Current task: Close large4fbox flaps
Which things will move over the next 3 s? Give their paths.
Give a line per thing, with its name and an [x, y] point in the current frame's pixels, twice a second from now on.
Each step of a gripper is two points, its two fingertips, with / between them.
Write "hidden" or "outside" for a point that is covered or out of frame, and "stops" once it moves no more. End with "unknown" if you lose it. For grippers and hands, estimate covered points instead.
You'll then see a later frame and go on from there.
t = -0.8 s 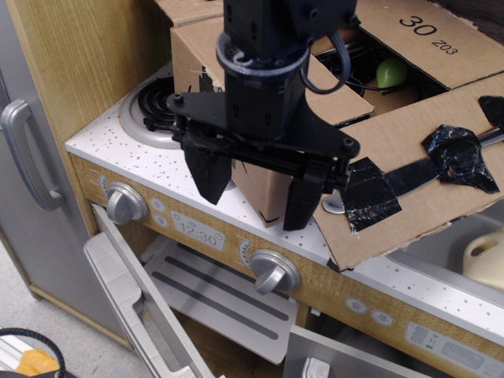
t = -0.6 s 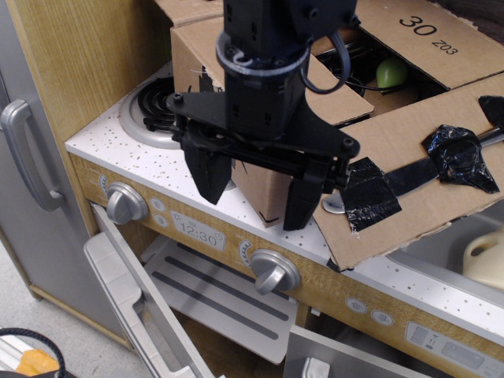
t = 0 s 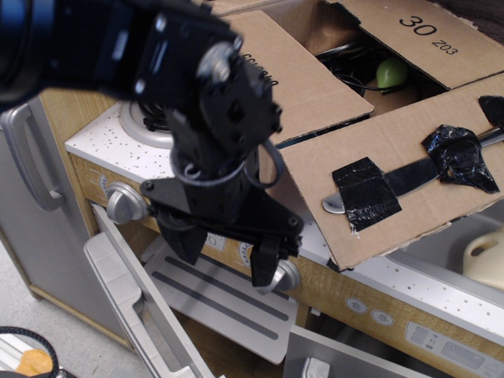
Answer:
cardboard box: [346, 110] [347, 110] [351, 108] [354, 105] [350, 98] [345, 94] [343, 92]
black robot gripper: [192, 264]/[261, 286] [217, 276]/[278, 303] [264, 260]/[327, 288] [303, 240]/[368, 269] [302, 201]/[372, 229] [282, 142]/[348, 175] [255, 78]/[311, 115]

